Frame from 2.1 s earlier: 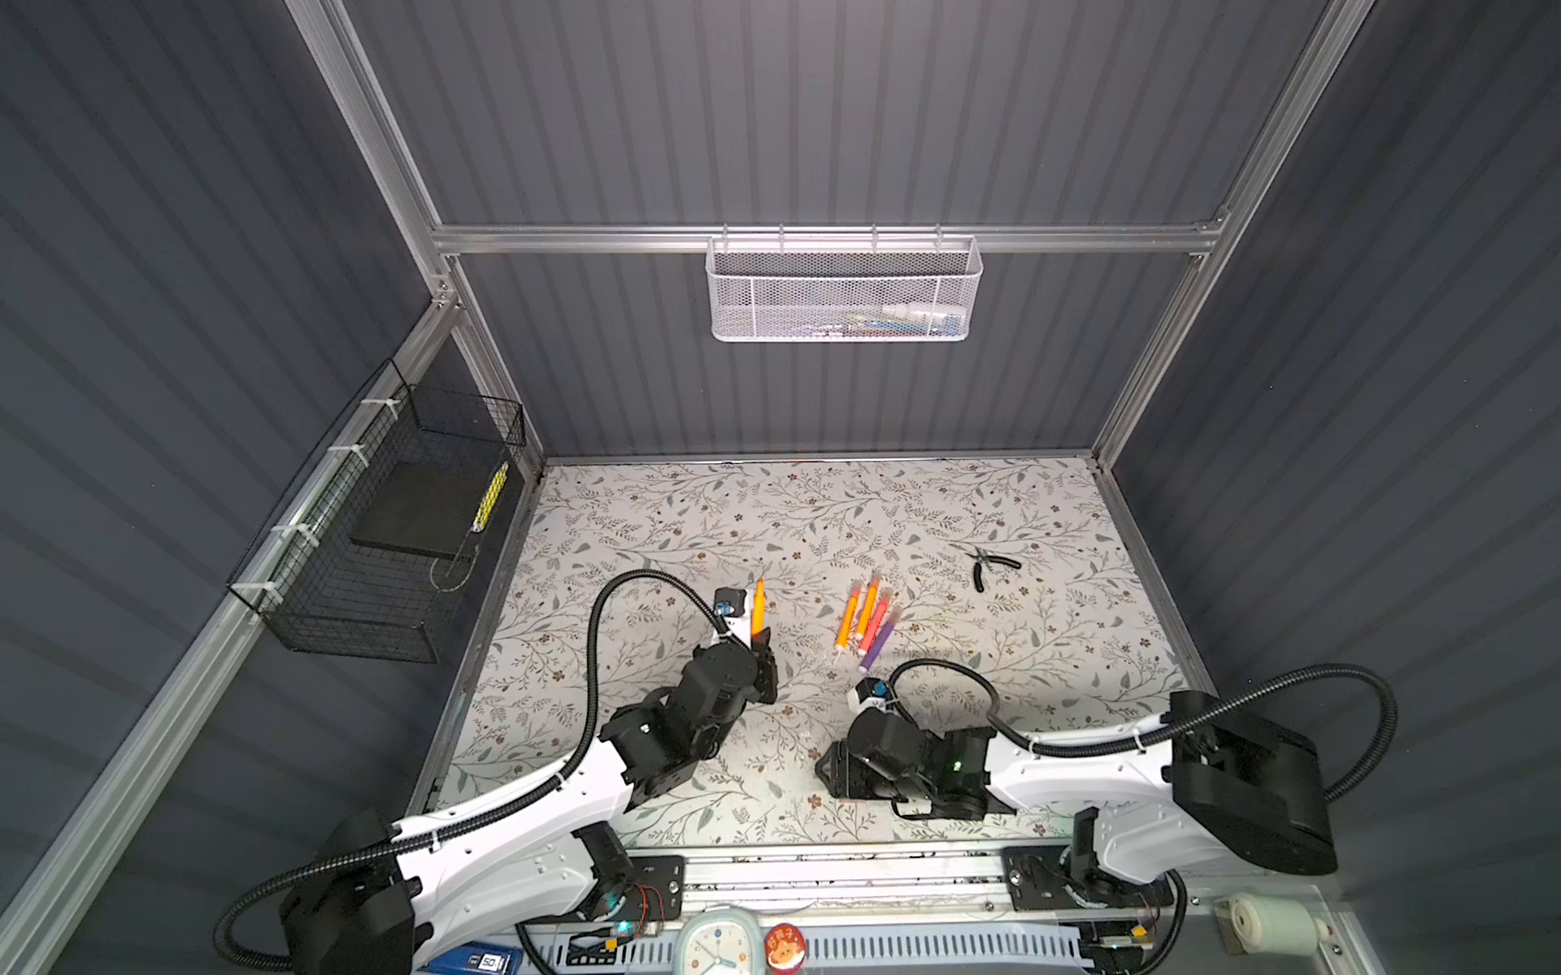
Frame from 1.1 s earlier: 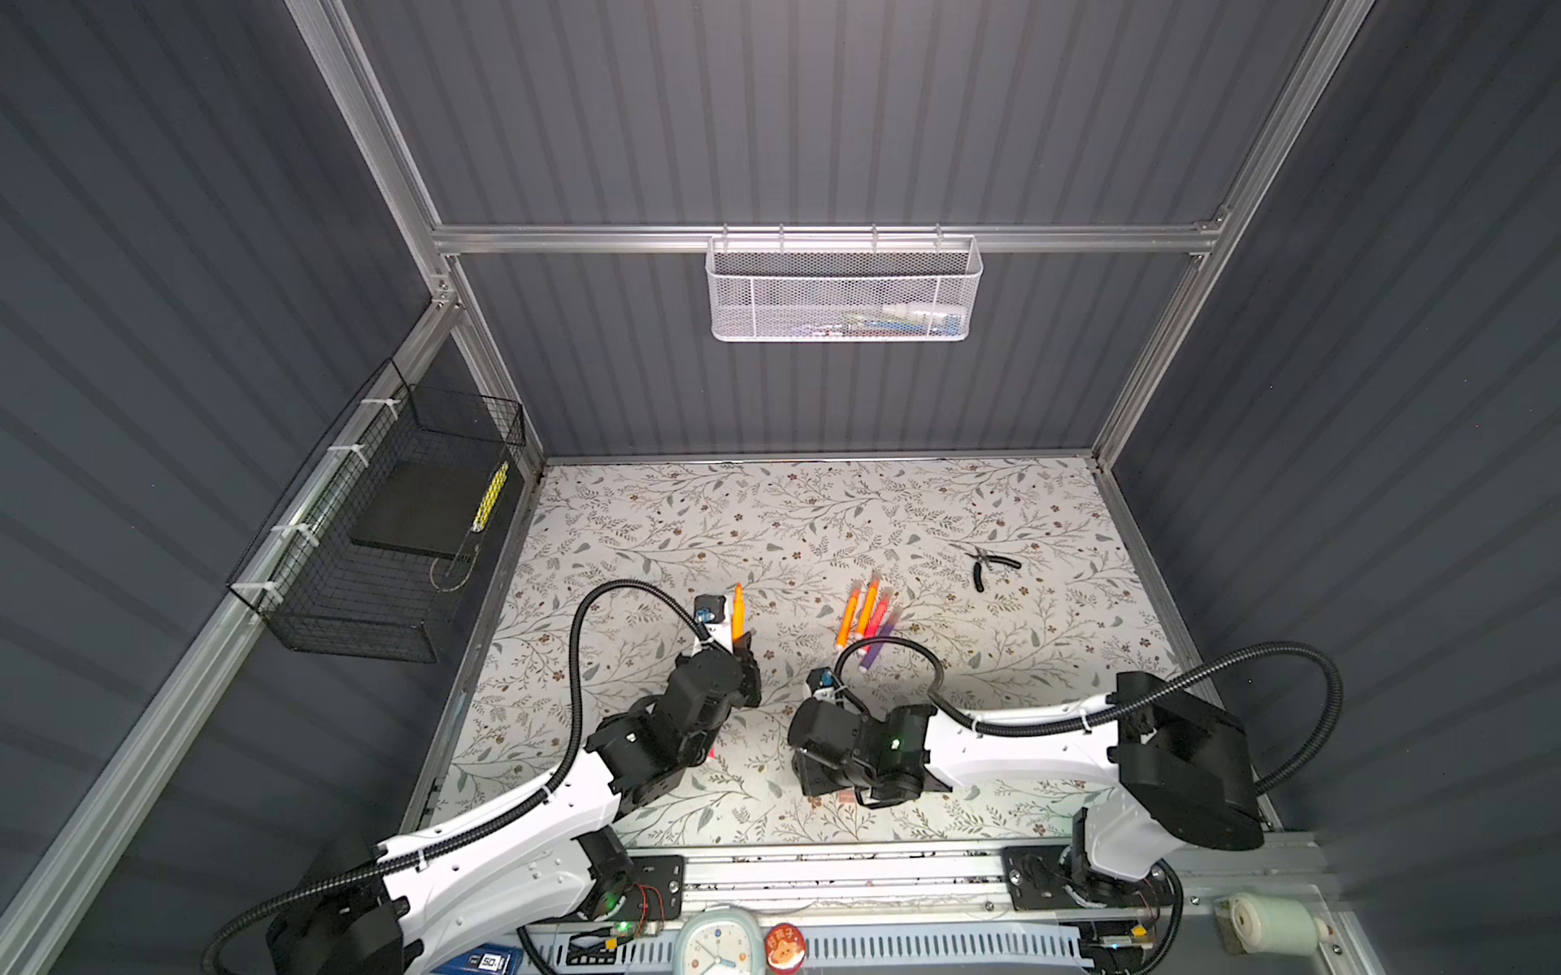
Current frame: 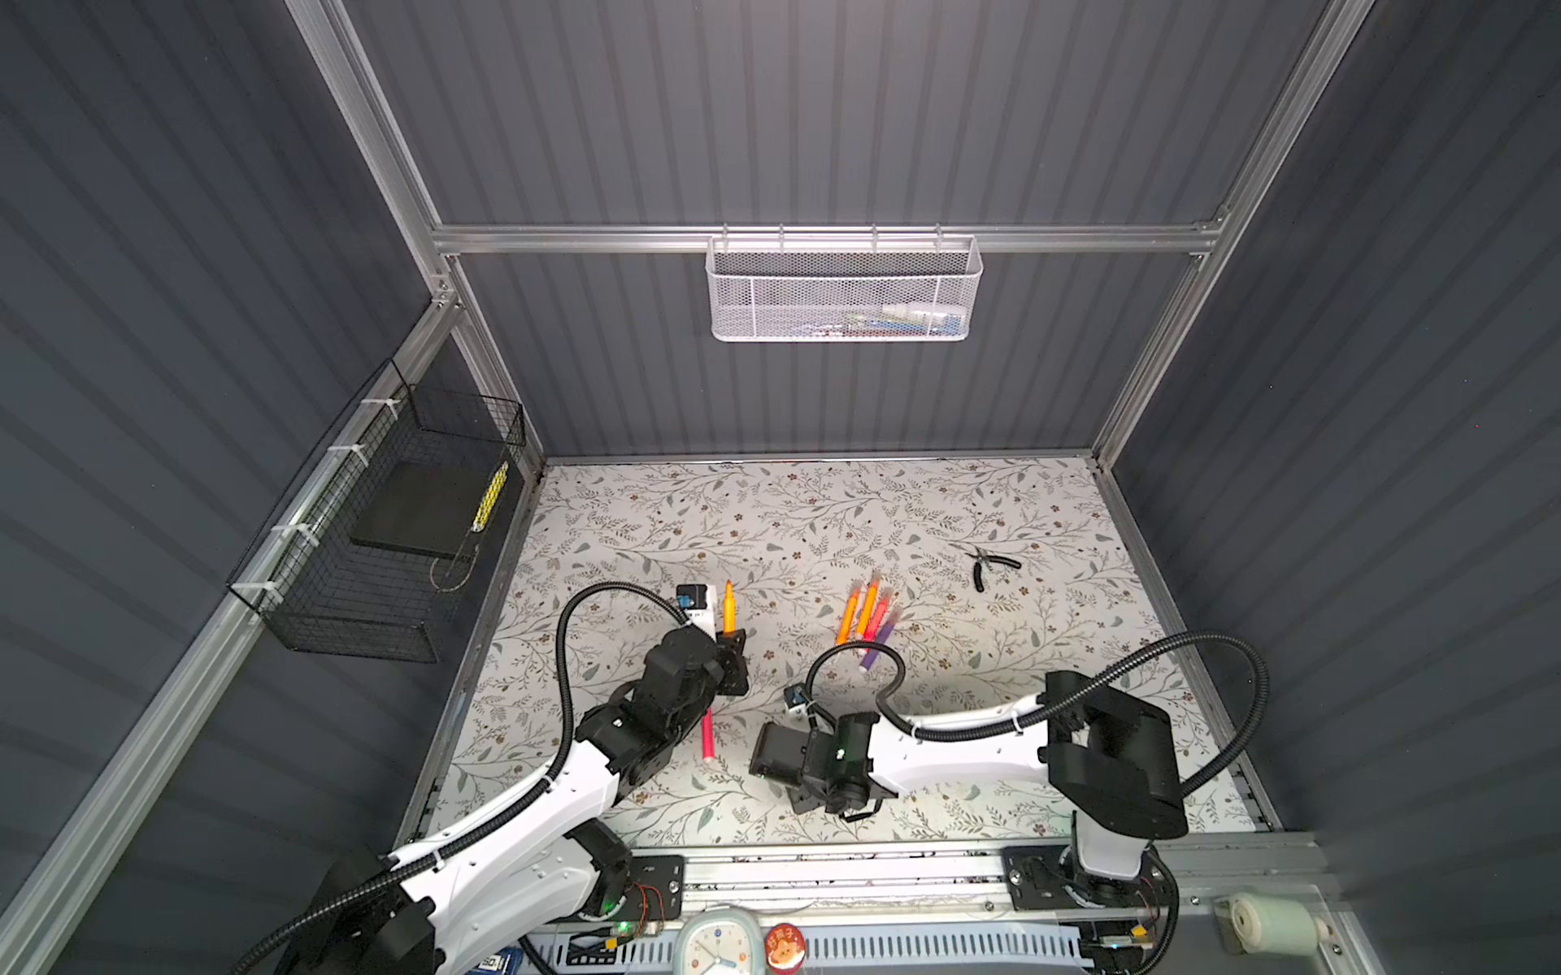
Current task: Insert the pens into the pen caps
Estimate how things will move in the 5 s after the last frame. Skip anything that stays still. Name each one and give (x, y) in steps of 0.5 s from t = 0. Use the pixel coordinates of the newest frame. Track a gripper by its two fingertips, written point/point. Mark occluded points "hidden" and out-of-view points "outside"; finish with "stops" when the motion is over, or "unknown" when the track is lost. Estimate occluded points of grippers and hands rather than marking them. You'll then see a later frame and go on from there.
orange pen: (729, 619) (734, 619) (765, 633) (822, 668) (848, 684) (851, 677) (851, 674) (850, 669) (849, 664) (832, 654) (836, 672)
robot's left gripper: (735, 634)/(743, 634) (740, 635)/(748, 635) (769, 635)/(776, 637) (833, 675)/(838, 679) (861, 695)/(865, 702) (862, 691)/(867, 697) (862, 685)/(866, 691) (862, 677)/(868, 682) (861, 669)/(866, 674) (846, 657)/(851, 663) (848, 681)/(852, 689)
robot's right gripper: (800, 778)/(821, 770) (800, 771)/(810, 767) (845, 711)/(854, 710) (893, 629)/(899, 630) (890, 606)/(895, 607) (882, 607)/(887, 608) (876, 609)/(881, 611) (866, 613)/(872, 614) (863, 610)/(868, 610) (848, 637)/(863, 634) (857, 633)/(876, 626)

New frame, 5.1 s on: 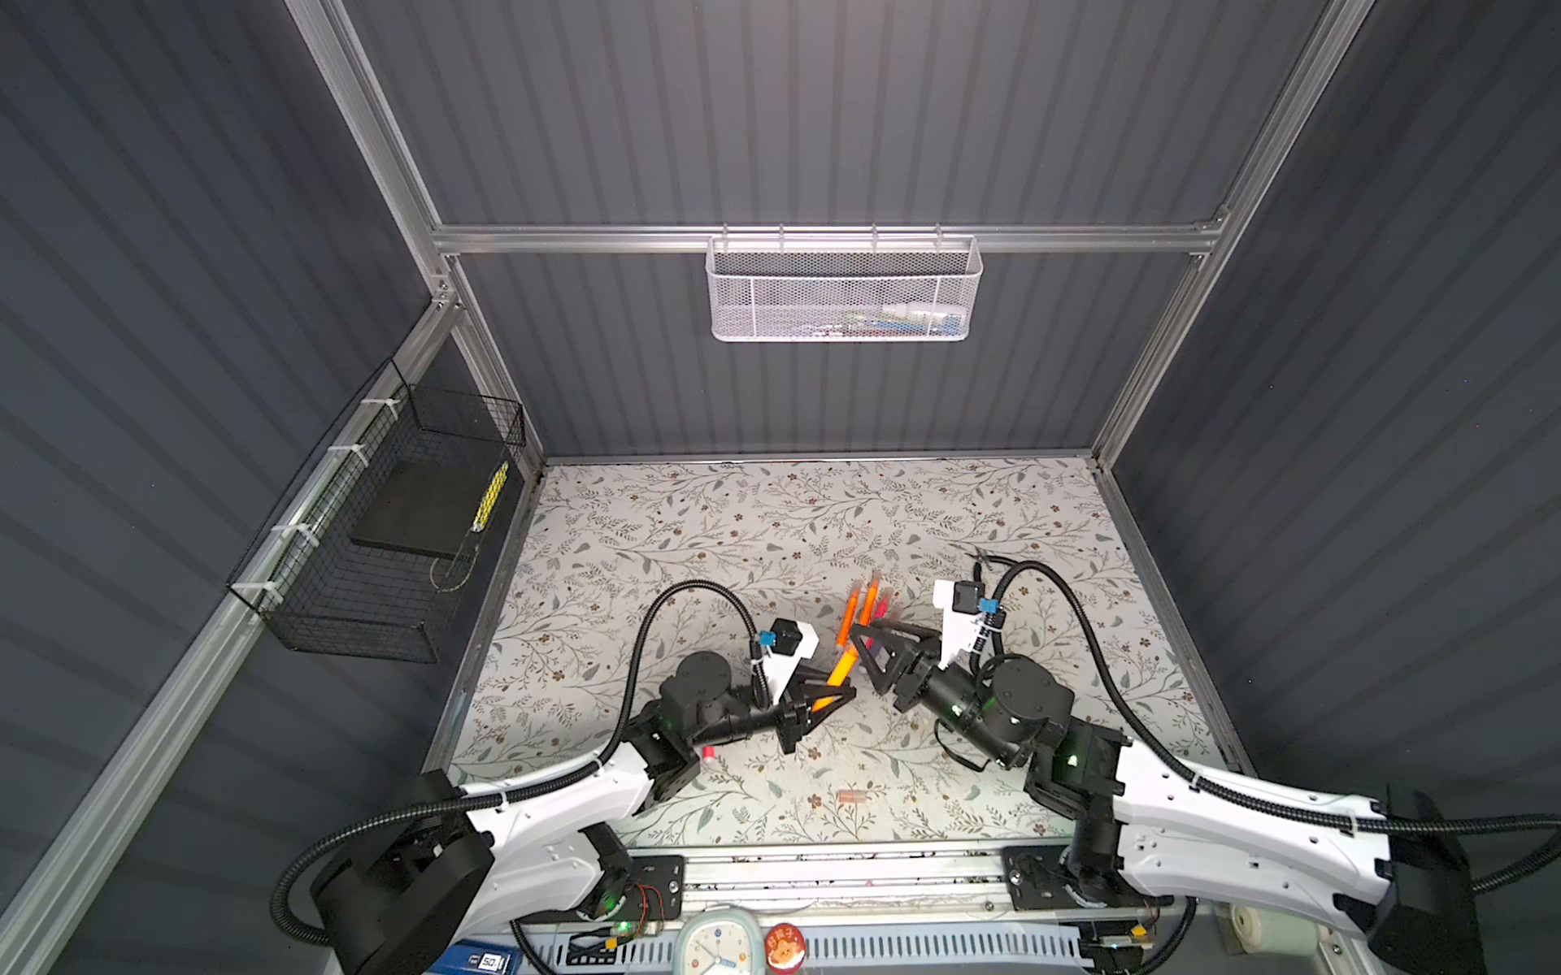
orange pen: (837, 675) (837, 678) (837, 675) (837, 673) (832, 677) (829, 679) (822, 679) (812, 679) (795, 651) (778, 613) (801, 621)
translucent orange pen cap: (856, 639) hidden hidden hidden hidden hidden hidden hidden (818, 622) (791, 582) (808, 591)
robot's left gripper: (851, 685)/(855, 693) (854, 689)/(858, 696) (853, 682)/(857, 689) (846, 676)/(851, 684) (844, 684)/(848, 692) (850, 688)/(853, 696) (829, 675)/(834, 682) (820, 684)/(824, 691) (813, 667)/(816, 674) (766, 589)/(773, 592) (810, 617)/(818, 619)
robot's right gripper: (852, 627)/(871, 621) (846, 623)/(852, 622) (846, 622)/(852, 620) (839, 624)/(845, 622) (834, 630)/(841, 628) (837, 634)/(842, 631) (819, 629)/(826, 628) (814, 641)/(820, 640) (824, 637)/(828, 635) (825, 667)/(861, 655) (900, 659)/(947, 667)

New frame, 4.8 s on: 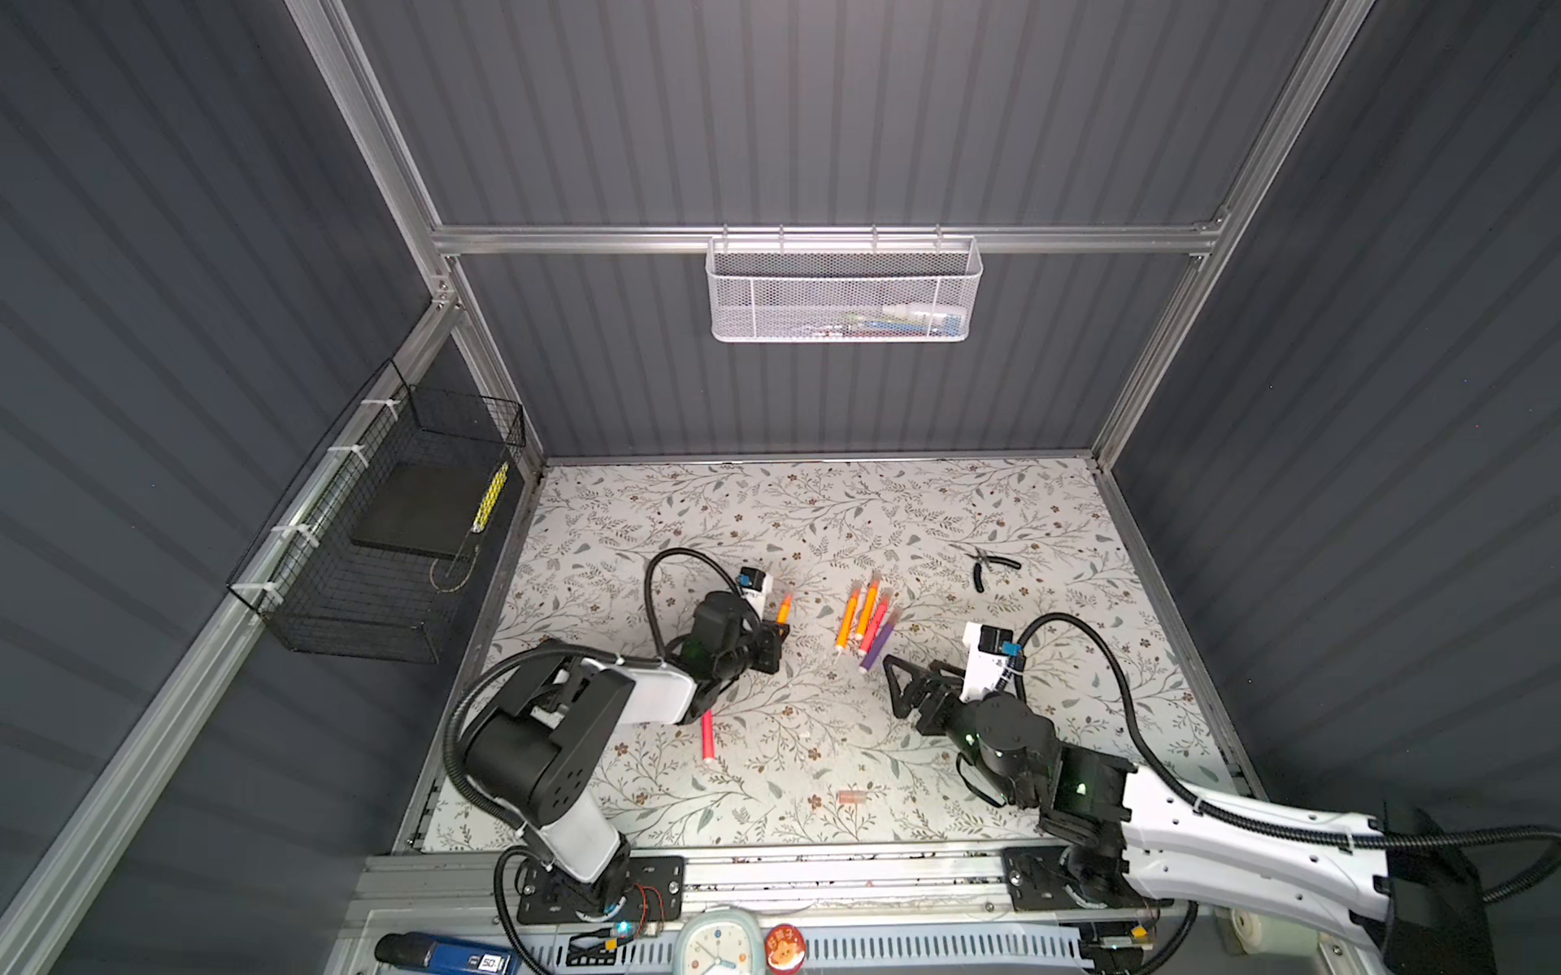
orange pen: (780, 622) (832, 619) stops
translucent orange pen cap: (788, 592) (839, 590) stops
robot's left gripper: (782, 626)/(789, 628) (827, 622)/(835, 624) (826, 616)/(834, 617) (821, 603)/(848, 608) (739, 585)/(780, 585) (700, 627)/(742, 623) (692, 683)/(732, 677) (695, 714)/(730, 707) (697, 735)/(725, 727) stops
robot's right gripper: (887, 657)/(930, 662) (907, 660)/(956, 671) (915, 663)/(964, 676) (920, 656)/(969, 668) (947, 577)/(1001, 594) (937, 533)/(991, 546) (944, 519)/(997, 530) (932, 530)/(984, 541) stops

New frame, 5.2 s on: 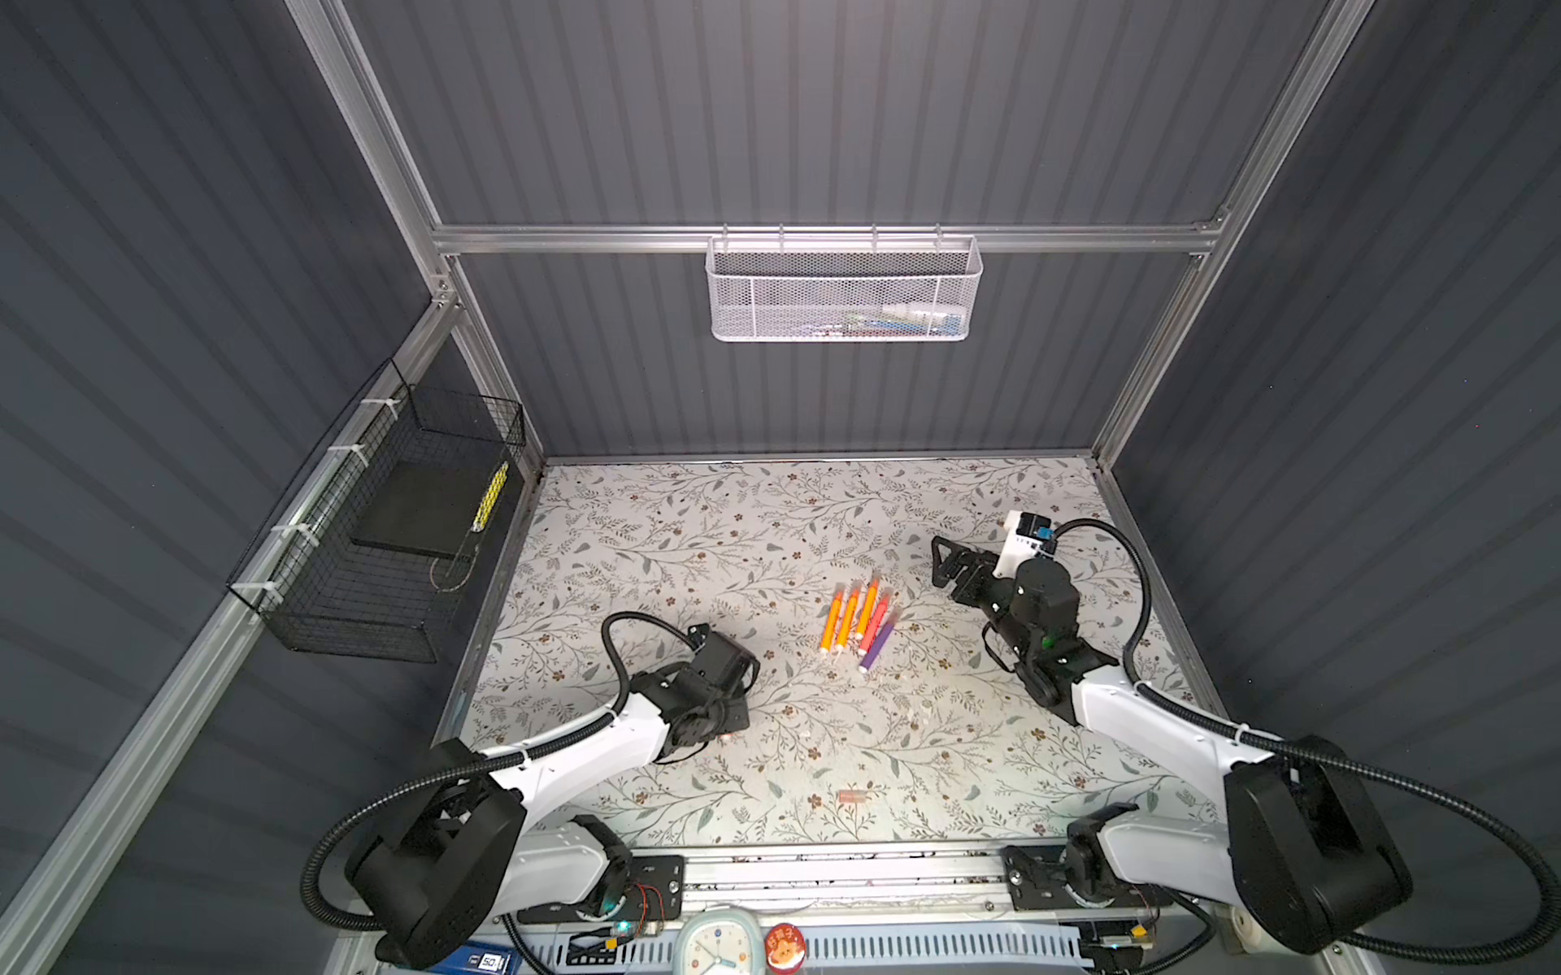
pink pen: hidden (773, 629) (798, 634) (806, 642) (807, 645) (807, 643) (797, 637) (744, 602) stops
robot's left gripper: (722, 709)/(730, 707) (772, 645)/(780, 646) (796, 642)/(803, 645) (803, 646)/(809, 650) (806, 649)/(813, 652) (808, 644)/(822, 652) (814, 636)/(820, 639) (755, 615)/(762, 615) stops
robot's right gripper: (935, 540)/(981, 553) (851, 589)/(882, 593) (800, 617)/(825, 616) (787, 614)/(798, 614) (792, 616)/(797, 616) (786, 620)/(791, 619) (791, 616)/(804, 615) (863, 654)/(886, 648) (866, 772)/(886, 759) (860, 815)/(868, 809) (862, 816)/(867, 811)

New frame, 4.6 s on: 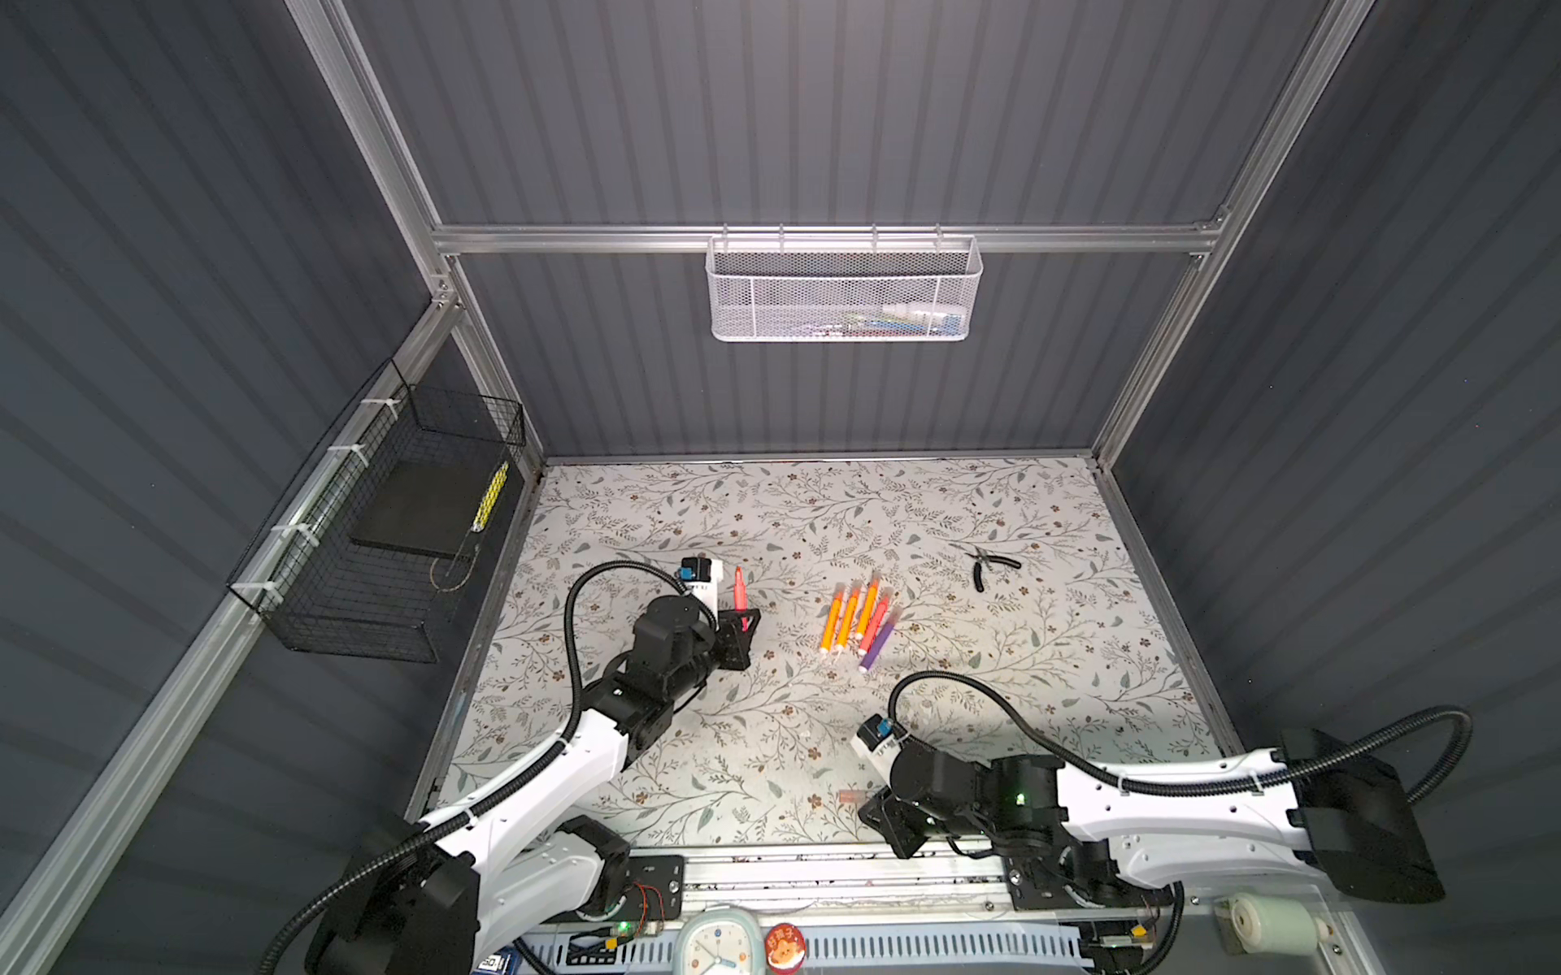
pink pen: (741, 600) (741, 600) (741, 600) (741, 600) (741, 600) (741, 600) (741, 600) (745, 604) (790, 630) (833, 653) (846, 662)
robot's left gripper: (751, 614)/(758, 614) (751, 614)/(758, 614) (752, 614)/(759, 614) (752, 614)/(759, 614) (752, 613)/(759, 613) (752, 612)/(759, 613) (753, 613)/(760, 614) (754, 614)/(761, 614) (790, 628)/(796, 630) (854, 665)/(859, 670) (868, 678)/(872, 683)
robot's right gripper: (860, 816)/(867, 809) (861, 813)/(866, 809) (859, 780)/(863, 777) (844, 771)/(848, 769) (828, 765)/(844, 755) (824, 795)/(841, 781) (830, 787)/(847, 773) (830, 782)/(839, 774) (873, 674)/(881, 672) (883, 604)/(889, 604) (882, 592)/(887, 591)

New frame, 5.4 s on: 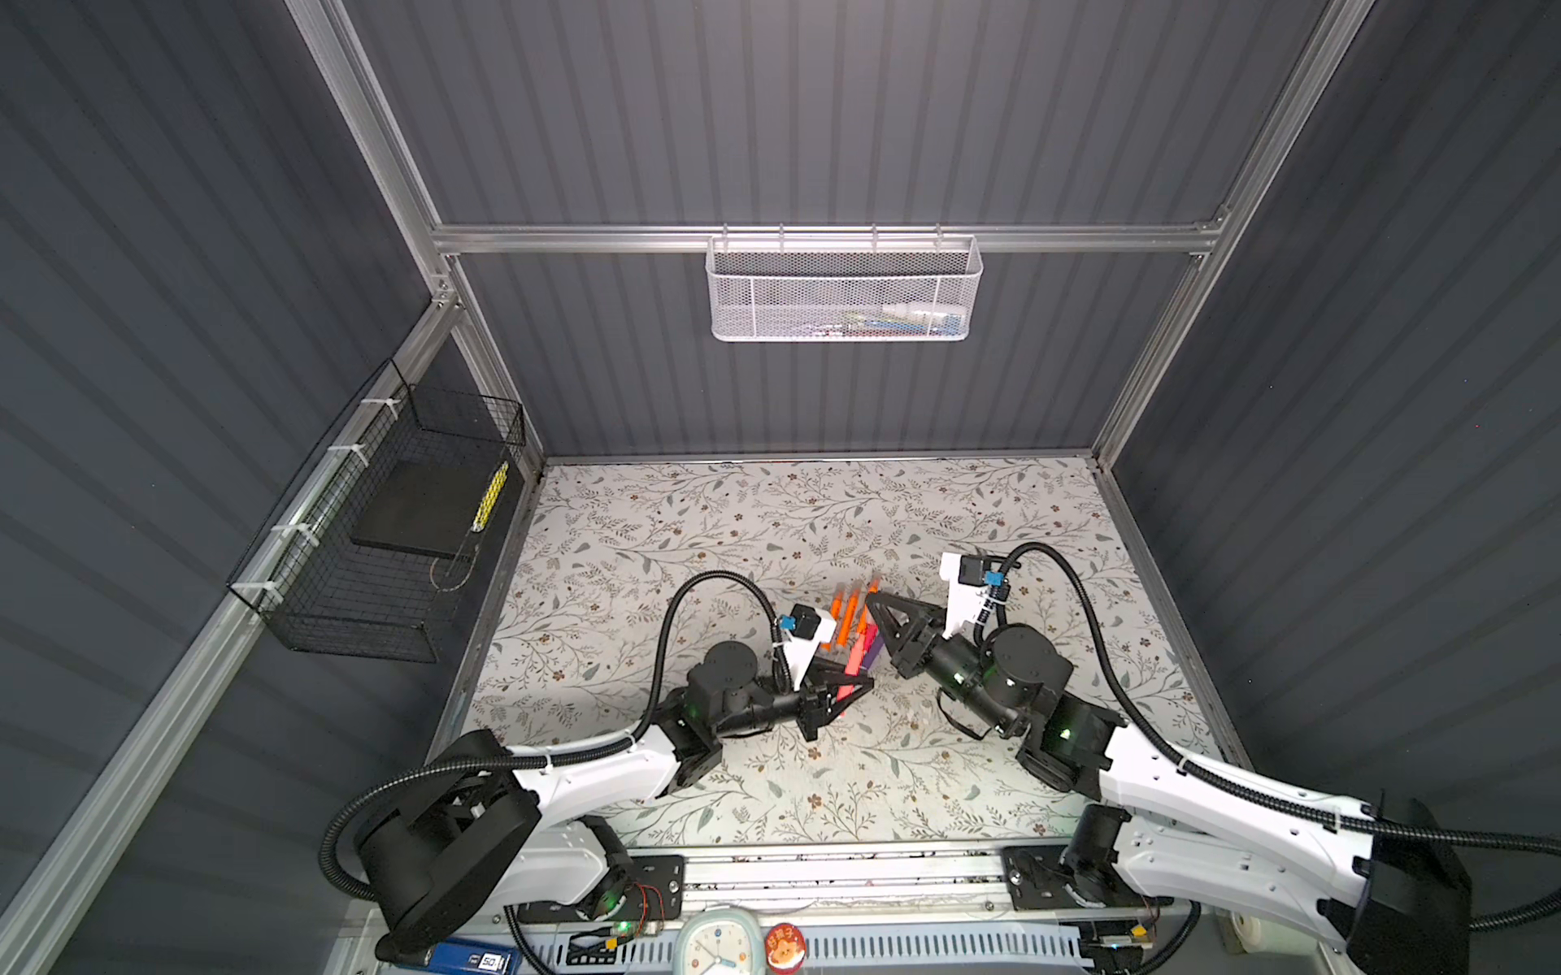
robot's left gripper: (869, 679)/(873, 684) (869, 678)/(873, 684) (866, 672)/(870, 677) (858, 667)/(864, 672) (847, 641)/(854, 645) (853, 653)/(859, 660) (855, 664)/(860, 672) (855, 667)/(860, 674) (854, 664)/(859, 671) (855, 667)/(857, 676) (828, 638)/(834, 645)
robot's right gripper: (868, 596)/(874, 595) (862, 602)/(867, 600) (857, 611)/(861, 610) (853, 619)/(859, 618) (845, 640)/(860, 634) (864, 627)/(887, 618) (838, 608)/(859, 601) (834, 612)/(847, 607) (837, 610)/(844, 607) (838, 621)/(843, 616) (818, 600)/(825, 598)

